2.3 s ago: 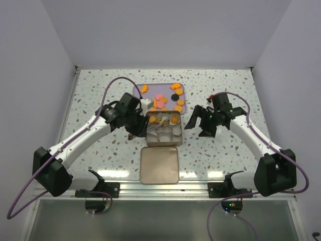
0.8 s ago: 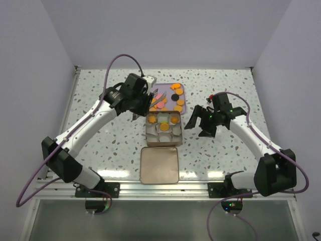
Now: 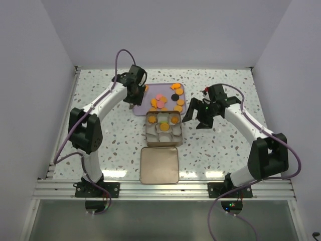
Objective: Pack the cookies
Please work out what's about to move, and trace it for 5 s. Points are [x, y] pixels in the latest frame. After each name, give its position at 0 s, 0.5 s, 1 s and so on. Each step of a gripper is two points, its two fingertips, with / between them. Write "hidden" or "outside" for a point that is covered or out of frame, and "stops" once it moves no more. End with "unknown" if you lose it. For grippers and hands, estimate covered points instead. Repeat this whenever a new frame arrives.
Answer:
metal tongs: [139, 97] [140, 97] [138, 99] [134, 102] [134, 111] [137, 124] [139, 132] [139, 133] [141, 127] [145, 114] [144, 106]
orange fish-shaped cookie: [145, 88] hidden hidden hidden [143, 100] [148, 114] [151, 122] [151, 124] [152, 127] [153, 131] [153, 133]
robot's left gripper: [131, 103]/[138, 105] [134, 103]/[141, 105] [136, 101]/[141, 102] [131, 98]/[137, 99] [129, 119]/[134, 120] [133, 129]/[138, 132] [132, 135]/[137, 138] [131, 135]/[137, 139] [130, 134]/[137, 138] [138, 118]/[145, 122] [133, 108]/[140, 111]
robot's right gripper: [183, 121]/[196, 127] [182, 122]/[195, 128] [182, 120]/[195, 126] [182, 121]/[196, 127] [184, 127]/[197, 134] [185, 129]/[198, 136] [186, 132]/[199, 139] [186, 133]/[200, 140] [187, 134]/[200, 140] [187, 133]/[200, 139] [186, 131]/[200, 137]

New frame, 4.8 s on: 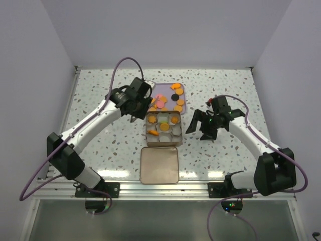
metal tongs: [145, 108] [144, 104] [146, 104] [148, 107] [147, 107] [146, 102] [149, 97] [158, 116] [162, 130] stops
orange fish-shaped cookie: [154, 103] [154, 103] [154, 102] [155, 103] [152, 103] [152, 100] [157, 92] [168, 110] [175, 129] stops
robot's left gripper: [136, 113]/[143, 116] [136, 110]/[143, 113] [140, 110]/[146, 112] [141, 114]/[147, 117] [139, 113]/[144, 115] [139, 106]/[144, 108] [142, 99]/[148, 101] [150, 121]/[155, 124] [155, 134]/[160, 137] stops
robot's right gripper: [187, 132]/[200, 138] [187, 131]/[200, 136] [186, 130]/[200, 136] [186, 130]/[200, 135] [186, 130]/[200, 136] [186, 131]/[200, 136] [187, 130]/[201, 135] [192, 126]/[208, 131] stops

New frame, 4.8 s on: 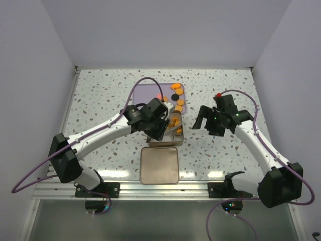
metal tongs: [164, 131] [165, 129] [165, 125] [163, 117] [160, 110] [159, 105] [158, 105] [154, 101] [147, 107] [142, 126] [139, 139]
round pink cookie: hidden hidden hidden hidden hidden hidden hidden hidden [157, 100] [156, 119] [156, 131]
robot's left gripper: [156, 135]/[162, 138] [158, 131]/[164, 135] [157, 131]/[164, 135] [154, 118]/[161, 122] [149, 109]/[156, 113] [151, 111]/[158, 114] [150, 112]/[156, 115] [149, 107]/[154, 110] [138, 110]/[144, 113] [130, 132]/[135, 136] [132, 144]/[136, 148]

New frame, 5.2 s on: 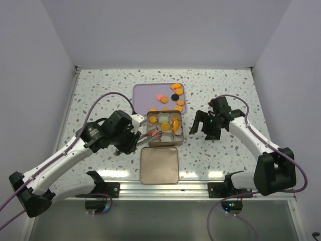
metal tongs: [139, 142] [138, 142] [139, 133] [150, 116] [158, 104] [159, 103] [159, 100] [155, 108] [149, 128] [150, 141] [149, 142]
orange flower-shaped cookie: [164, 100] [164, 100] [164, 100] hidden hidden hidden hidden hidden [164, 118] [167, 134] [167, 135]
robot's left gripper: [130, 146]/[135, 150] [128, 145]/[135, 151] [127, 137]/[135, 142] [142, 115]/[151, 120] [149, 108]/[157, 113] [150, 110]/[157, 114] [152, 106]/[157, 109] [145, 110]/[151, 113] [140, 137]/[145, 141] [140, 146]/[145, 150] [139, 146]/[145, 151]

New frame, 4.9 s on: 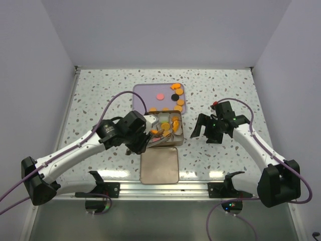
metal tongs: [149, 142] [150, 137] [151, 128] [152, 116] [153, 105] [154, 103] [155, 101] [157, 95] [156, 106] [159, 127] [159, 140]
round pink cookie: [160, 96] [160, 96] [160, 96] [161, 97] [161, 97] [161, 97] [162, 95] [165, 91] [166, 97] [171, 121] [172, 134]
robot's left gripper: [140, 146]/[145, 150] [139, 146]/[145, 151] [142, 130]/[149, 135] [140, 111]/[148, 115] [145, 112]/[152, 115] [146, 109]/[153, 112] [148, 107]/[154, 109] [151, 101]/[156, 103] [147, 109]/[152, 113] [149, 134]/[154, 138] [151, 143]/[155, 147]

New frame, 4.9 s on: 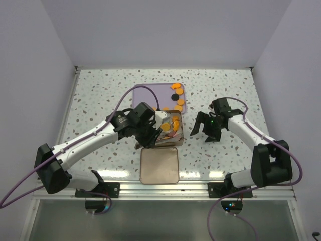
metal tongs: [159, 140] [160, 140] [161, 140] [153, 120] [116, 114] [115, 121] stops
round pink cookie: [172, 134] [173, 134] [176, 138] [178, 140] [178, 140] [178, 140] [178, 140] [178, 140] [178, 140] hidden hidden
square gold tin lid: [160, 165] [160, 165] [160, 165] [160, 165] [160, 165] [160, 165] [160, 165] [160, 165] [157, 165] [149, 164] [156, 161]
robot's left gripper: [150, 142]/[154, 147] [152, 143]/[156, 148] [152, 143]/[157, 148] [142, 122]/[149, 126] [111, 123]/[120, 122] [107, 129]/[120, 127] [107, 125]/[121, 123] [107, 123]/[121, 121] [114, 128]/[127, 126] [117, 133]/[130, 133] [114, 130]/[127, 130]
robot's right gripper: [191, 134]/[205, 140] [191, 134]/[205, 140] [191, 134]/[206, 140] [192, 134]/[206, 140] [192, 135]/[206, 140] [192, 135]/[206, 140] [193, 134]/[207, 139] [177, 151]/[190, 154] [176, 163]/[181, 164] [167, 166]/[167, 166] [178, 158]/[178, 158]

